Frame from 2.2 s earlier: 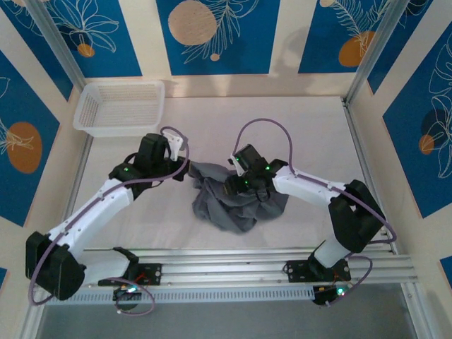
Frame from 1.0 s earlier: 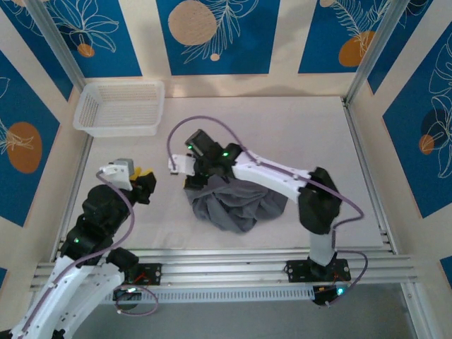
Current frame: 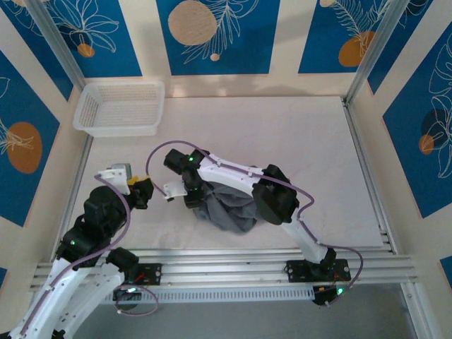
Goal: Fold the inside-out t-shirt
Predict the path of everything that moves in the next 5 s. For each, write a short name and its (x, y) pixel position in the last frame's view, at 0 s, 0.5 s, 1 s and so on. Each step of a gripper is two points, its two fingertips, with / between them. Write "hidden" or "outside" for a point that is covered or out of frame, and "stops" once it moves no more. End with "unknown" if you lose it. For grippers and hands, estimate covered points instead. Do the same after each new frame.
gray t-shirt: (236, 198) (237, 198) (237, 198) (237, 198) (237, 198) (235, 182) (245, 182) (258, 182) (270, 181) (281, 181) (276, 172)
robot's left gripper: (138, 177)/(148, 177) (138, 177)/(148, 177) (138, 177)/(149, 177) (138, 177)/(149, 177) (138, 177)/(149, 177) (146, 177)/(158, 178) (182, 186)/(193, 186) (195, 189)/(208, 186) (224, 185)/(230, 182) (227, 193)/(231, 191) (214, 163)/(214, 163)
robot's right gripper: (193, 204)/(190, 193) (197, 200)/(194, 189) (201, 201)/(196, 190) (195, 193)/(193, 188) (193, 192)/(192, 189) (200, 141)/(200, 141) (262, 108)/(262, 108) (336, 105)/(336, 106) (330, 110)/(330, 110) (330, 109)/(330, 110) (333, 102)/(333, 102)

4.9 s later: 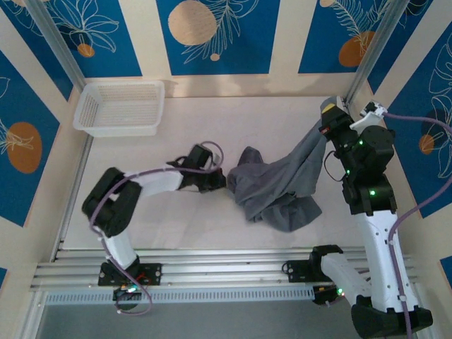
gray t-shirt: (281, 179) (257, 144) (242, 184) (238, 184) (234, 184) (230, 184) (240, 174) (240, 184) stops
robot's left gripper: (226, 185)/(226, 185) (137, 107)/(137, 107) (133, 188)/(144, 183) (161, 187)/(171, 184) (163, 194)/(171, 191) (156, 147)/(156, 147) (153, 140)/(153, 140) (175, 152)/(176, 151) (165, 153)/(171, 150) (170, 171)/(175, 168) (167, 172)/(173, 168)
robot's right gripper: (330, 106)/(331, 106) (354, 87)/(354, 87) (322, 146)/(322, 146) (296, 165)/(296, 165) (281, 170)/(281, 170) (296, 131)/(297, 131) (310, 114)/(310, 114) (321, 131)/(322, 131) (315, 131)/(315, 131) (311, 131)/(311, 131) (309, 131)/(309, 131)

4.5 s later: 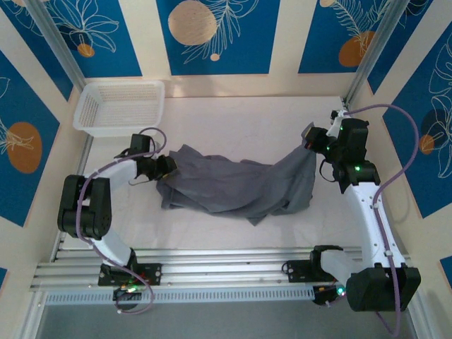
gray t-shirt: (238, 184) (238, 184) (237, 184) (236, 167) (233, 137) (231, 108) (222, 118) (220, 140) (224, 152) (229, 159) (238, 151)
robot's left gripper: (170, 171)/(175, 168) (167, 172)/(173, 168) (170, 168)/(173, 166) (173, 165)/(177, 163) (172, 144)/(172, 144) (89, 51)/(89, 51) (42, 59)/(42, 59) (81, 39)/(81, 39) (46, 64)/(46, 64) (69, 38)/(69, 38) (121, 35)/(121, 35)
robot's right gripper: (311, 131)/(311, 131) (309, 131)/(309, 131) (308, 131)/(308, 131) (306, 132)/(307, 132) (310, 112)/(311, 112) (364, 7)/(365, 8) outside outside (434, 12)/(435, 11) outside outside

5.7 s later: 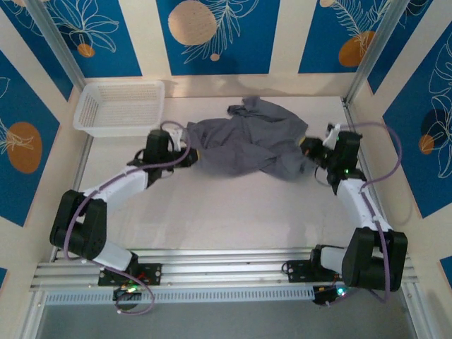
gray t-shirt: (251, 140) (251, 142) (251, 144) (251, 144) (252, 144) (252, 144) (253, 143) (255, 141) (258, 143) (275, 152) (274, 174)
robot's left gripper: (197, 153)/(197, 153) (173, 162)/(182, 162) (182, 184)/(189, 181) (191, 185)/(197, 182) (195, 183)/(199, 180) (199, 183)/(204, 180) (206, 180)/(206, 180) (167, 136)/(167, 136) (155, 127)/(155, 127) (162, 136)/(162, 136) (197, 163)/(201, 162)
robot's right gripper: (302, 138)/(303, 139) (330, 153)/(331, 153) (325, 152)/(325, 152) (323, 152)/(323, 152) (321, 152)/(321, 152) (321, 152)/(321, 153) (320, 153)/(320, 153) (327, 147)/(327, 147) (381, 91)/(381, 91) (371, 67)/(371, 68) (345, 105)/(345, 106)

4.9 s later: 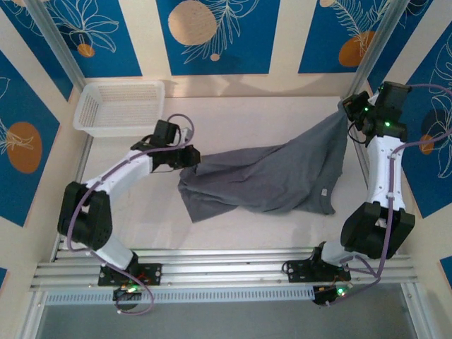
gray t-shirt: (274, 174) (273, 175) (273, 175) (273, 175) (273, 175) (273, 175) (273, 175) (273, 175) (273, 175) (269, 165) (261, 139)
robot's left gripper: (197, 160)/(199, 159) (192, 163)/(197, 163) (199, 177)/(204, 176) (201, 176)/(208, 174) (206, 168)/(213, 166) (211, 171)/(214, 170) (212, 168)/(219, 166) (210, 177)/(219, 177) (214, 173)/(215, 173) (184, 106)/(184, 106) (118, 66)/(118, 66)
robot's right gripper: (347, 101)/(347, 102) (340, 107)/(340, 108) (337, 107)/(338, 108) (337, 108)/(338, 108) (337, 108)/(338, 108) (337, 108)/(338, 108) (337, 108)/(338, 108) (337, 108)/(337, 108) (337, 108)/(337, 108) (350, 53)/(350, 54) outside

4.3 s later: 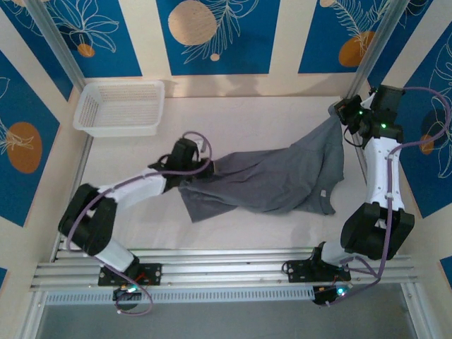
gray t-shirt: (273, 175) (264, 149) (256, 123) (256, 157) (258, 185) (258, 185) (258, 185) (258, 184) (255, 180) (252, 173) (252, 147)
robot's left gripper: (212, 166)/(212, 166) (127, 52)/(127, 52) (125, 80)/(125, 80) (202, 153)/(202, 153) (202, 159)/(212, 159) (192, 163)/(204, 162) (199, 163)/(209, 160) (204, 157)/(211, 155) (207, 158)/(214, 155) (210, 141)/(210, 141) (118, 42)/(118, 42)
robot's right gripper: (336, 105)/(337, 106) outside outside (321, 103)/(321, 103) (310, 133)/(311, 134) (310, 132)/(310, 133) (309, 132)/(310, 132) (308, 132)/(308, 132) (307, 132)/(308, 132) (309, 125)/(309, 125) outside

